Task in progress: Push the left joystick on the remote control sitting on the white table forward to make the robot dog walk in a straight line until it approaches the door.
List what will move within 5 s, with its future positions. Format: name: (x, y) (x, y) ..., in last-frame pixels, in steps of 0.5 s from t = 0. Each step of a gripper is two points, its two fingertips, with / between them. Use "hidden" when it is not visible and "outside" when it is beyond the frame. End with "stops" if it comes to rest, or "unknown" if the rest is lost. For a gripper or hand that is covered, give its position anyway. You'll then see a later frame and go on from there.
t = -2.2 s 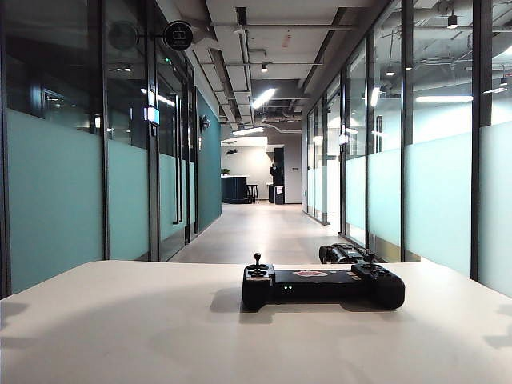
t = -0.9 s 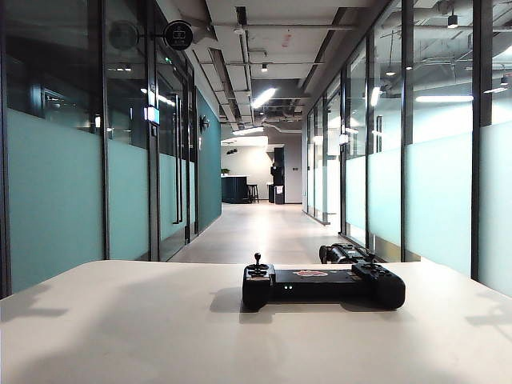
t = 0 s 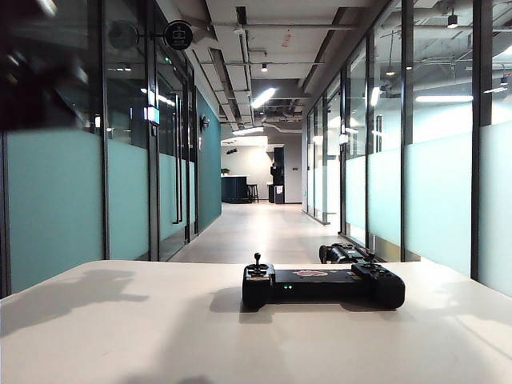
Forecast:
robot's left gripper: (80, 121)/(80, 121) (142, 159)/(142, 159) (180, 177)/(180, 177) (183, 189)/(183, 189) (202, 202)/(202, 202) (206, 206)/(206, 206) stops
robot's right gripper: outside (490, 128)/(490, 128) (454, 180)/(454, 180) (430, 213)/(431, 213) (394, 248)/(411, 249) (364, 275)/(407, 275) (358, 289)/(399, 290) (358, 301)/(395, 301) (357, 298)/(393, 296) (365, 294)/(387, 293) (368, 292)/(391, 291)

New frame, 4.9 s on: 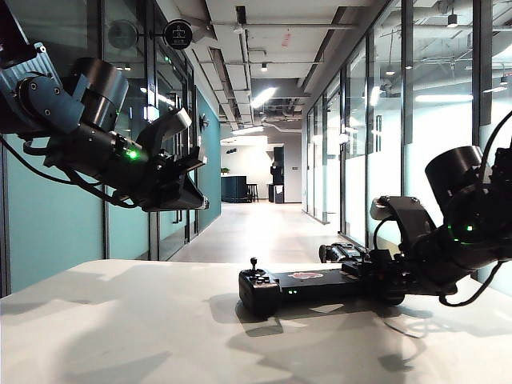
black remote control: (321, 287) (327, 282) stops
black robot dog: (346, 259) (346, 259) (346, 259) (346, 259) (346, 259) (346, 259) (346, 259) (346, 259) (343, 257) (338, 251) (332, 242)
robot's left gripper: (210, 206)/(210, 206) (225, 207)/(225, 207) (264, 235)/(264, 235) (278, 242)/(278, 242) (274, 253)/(274, 253) (278, 251)/(278, 251) (279, 253)/(279, 253) (280, 254)/(280, 254) (276, 255)/(276, 255) stops
robot's right gripper: (366, 293)/(388, 291) (368, 285)/(390, 284) (374, 285)/(397, 284) stops

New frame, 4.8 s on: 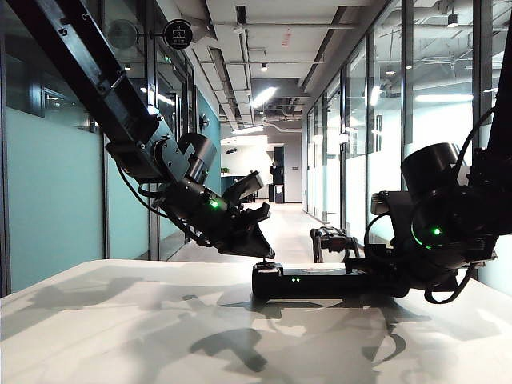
black robot dog: (334, 245) (329, 237) (324, 230) (320, 225) (318, 220) (316, 217) stops
robot's left gripper: (276, 255)/(276, 255) (275, 255)/(275, 255) (275, 255)/(275, 255) (275, 255)/(275, 255) (275, 255)/(275, 255) (275, 246)/(275, 246) (273, 185)/(273, 185) (249, 122)/(249, 122) (236, 111)/(236, 111) (231, 112)/(231, 112) (211, 131)/(211, 131)
robot's right gripper: (372, 284)/(395, 284) (372, 284)/(395, 284) (372, 284)/(395, 284) (372, 284)/(395, 284) (372, 284)/(395, 284) (372, 285)/(395, 284) (372, 285)/(395, 284) (364, 280)/(400, 279) (363, 245)/(398, 243) (395, 197)/(395, 197) (415, 171)/(415, 171)

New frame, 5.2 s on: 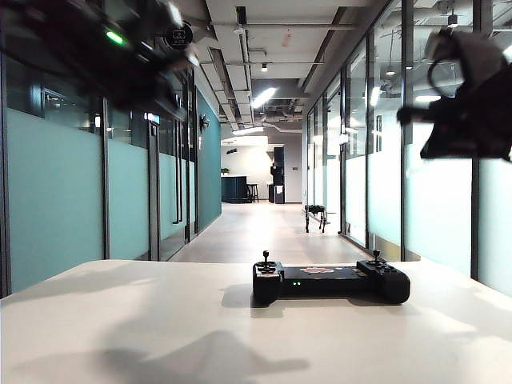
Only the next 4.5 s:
robot's left gripper: (183, 115)/(183, 115) (84, 100)/(84, 100) outside outside outside outside outside outside outside outside
robot's right gripper: (419, 157)/(419, 157) (436, 118)/(436, 118) (459, 117)/(459, 117) (506, 120)/(506, 120) outside outside outside outside stops

